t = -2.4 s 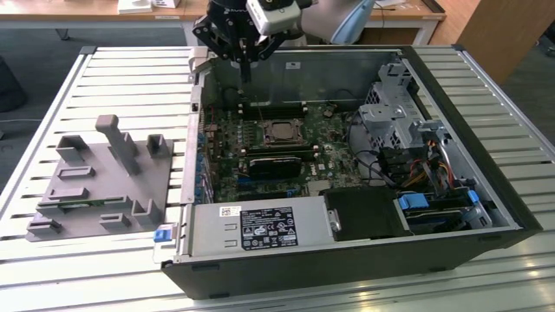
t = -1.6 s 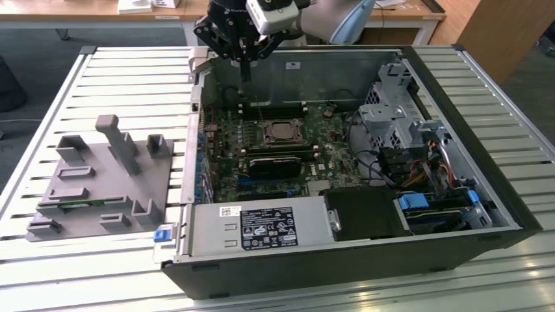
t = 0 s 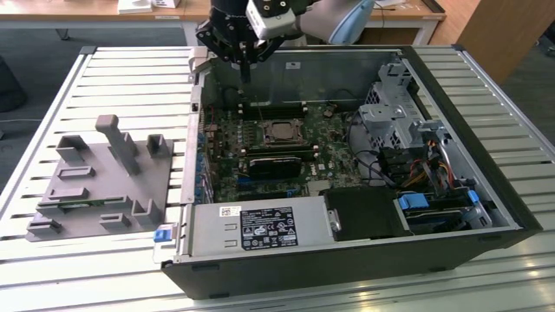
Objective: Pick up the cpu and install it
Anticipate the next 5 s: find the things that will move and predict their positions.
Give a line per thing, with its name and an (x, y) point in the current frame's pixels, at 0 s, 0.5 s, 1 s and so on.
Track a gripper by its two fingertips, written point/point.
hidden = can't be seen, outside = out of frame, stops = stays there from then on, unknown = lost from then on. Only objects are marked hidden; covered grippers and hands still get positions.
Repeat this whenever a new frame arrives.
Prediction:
gripper: (247, 90)/(246, 90) (247, 93)/(246, 93) (247, 95)/(246, 95) (247, 97)/(247, 97) (247, 98)/(247, 98) (247, 100)/(247, 100) (247, 102)/(247, 102) (247, 101)/(246, 101) (246, 103)/(246, 103) stops

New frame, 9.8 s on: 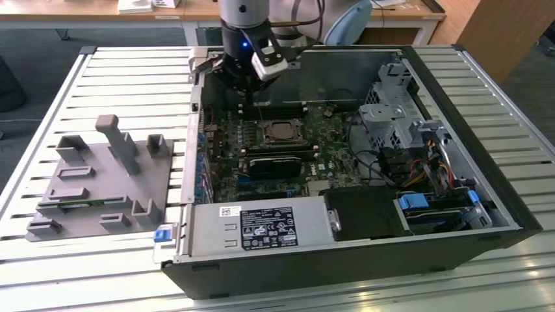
metal CPU socket lever: (261, 114) (262, 113) (262, 112) (263, 112) (268, 113) (274, 114) stops
gripper: (250, 110)/(250, 110) (251, 109)/(250, 109) (254, 108)/(253, 108) (260, 108)/(259, 108) (267, 108)/(267, 108) (270, 108)/(270, 108) (270, 107)/(269, 107) (271, 108)/(270, 108) (272, 109)/(271, 109) stops

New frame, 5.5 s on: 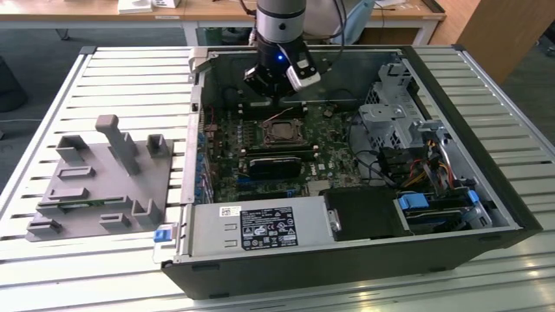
gripper: (275, 113)/(275, 113) (277, 114)/(277, 114) (278, 114)/(278, 114) (279, 115)/(279, 115) (281, 116)/(280, 116) (282, 117)/(282, 117) (284, 117)/(284, 117) (285, 119)/(285, 119) stops

